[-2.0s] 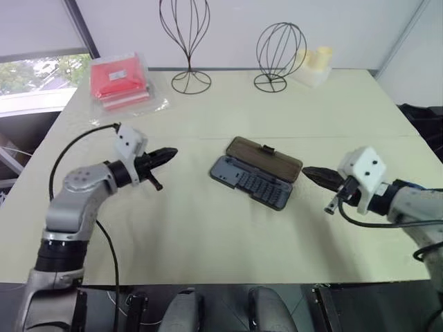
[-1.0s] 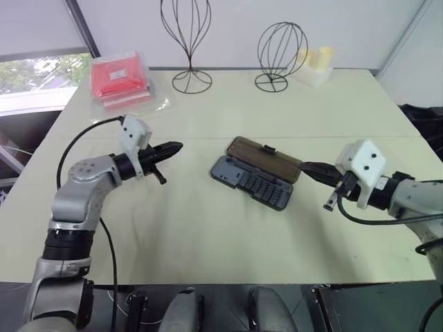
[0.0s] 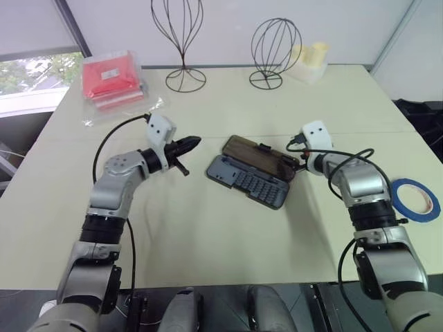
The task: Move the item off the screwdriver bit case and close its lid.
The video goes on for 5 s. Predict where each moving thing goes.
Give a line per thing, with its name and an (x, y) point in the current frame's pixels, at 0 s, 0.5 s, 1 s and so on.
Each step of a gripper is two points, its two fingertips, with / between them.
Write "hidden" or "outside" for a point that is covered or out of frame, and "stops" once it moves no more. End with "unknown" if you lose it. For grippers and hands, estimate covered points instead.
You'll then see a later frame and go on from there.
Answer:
dark screwdriver bit case with hinged lid: (253, 172) (253, 172) (262, 191) (256, 193) (249, 196) (247, 196) (245, 196) (244, 196) (248, 202) (256, 216) (255, 220)
right gripper: (281, 159)/(292, 141) (280, 169)/(287, 173) (282, 166)/(284, 170) (280, 173)/(282, 177) (279, 181)/(281, 186) (280, 189)/(282, 193) (283, 195)/(285, 199) (286, 192)/(290, 197) (277, 189)/(282, 196) (277, 186)/(279, 190) (281, 194)/(282, 198)

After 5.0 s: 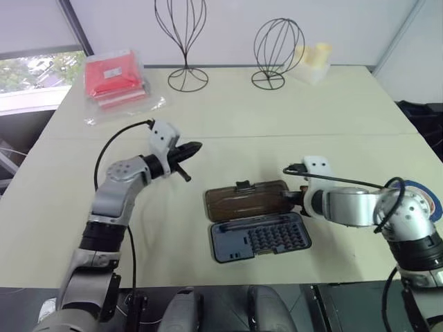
left gripper: (202, 143)/(201, 145) (203, 145)/(202, 147) (203, 145)/(202, 147) (203, 146)/(202, 148) (205, 153)/(204, 155) (207, 175)/(207, 177) (207, 203)/(206, 205) (206, 231)/(206, 233) (229, 230)/(228, 232) (232, 237)/(231, 239) (233, 237)/(232, 239)
right gripper: (281, 194)/(282, 198) (285, 199)/(286, 203) (280, 203)/(281, 207) (281, 205)/(283, 209) (278, 197)/(283, 204) (268, 182)/(280, 191) (261, 185)/(276, 187) (253, 188)/(272, 183) (252, 191)/(271, 182) (266, 183)/(284, 169) (253, 192)/(269, 174)

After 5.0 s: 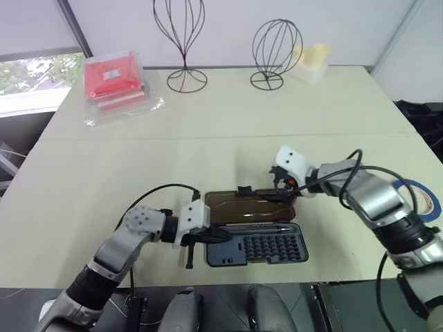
dark screwdriver bit case with hinged lid: (253, 227) (253, 227) (252, 227) (249, 225) (248, 222) (247, 221) (246, 221) (248, 222) (248, 223) (249, 228) (250, 242)
left gripper: (233, 237)/(232, 239) (230, 236)/(229, 239) (228, 235)/(227, 237) (222, 232)/(221, 234) (207, 211)/(206, 214) (197, 173)/(196, 175) (207, 183)/(206, 185) (214, 190)/(215, 201) (219, 189)/(218, 192) (220, 204)/(219, 206) (216, 237)/(214, 239)
right gripper: (253, 192)/(269, 174) (253, 192)/(264, 179) (253, 193)/(261, 186) (257, 196)/(260, 192) (260, 195)/(261, 191) (259, 194)/(260, 189) (259, 194)/(260, 190) (258, 197)/(259, 173) (277, 187)/(288, 158) (302, 177)/(324, 147) (306, 184)/(328, 155)

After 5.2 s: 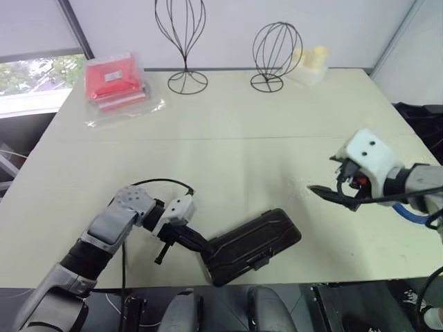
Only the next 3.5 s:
dark screwdriver bit case with hinged lid: (251, 247) (251, 247) (251, 247) (251, 247) (250, 245) (246, 234) (248, 223) (257, 223)
left gripper: (214, 250)/(213, 252) (214, 245)/(212, 247) (218, 218)/(216, 220) (229, 210)/(228, 212) (240, 219)/(239, 221) (242, 214)/(240, 216) (243, 206)/(241, 209) (241, 199)/(240, 201)
right gripper: (307, 187)/(330, 158) (291, 222)/(303, 194) (270, 260)/(274, 247) (258, 273)/(259, 270) (256, 265)/(257, 262) (250, 251)/(250, 248) (252, 232)/(253, 229) (266, 225)/(267, 222)

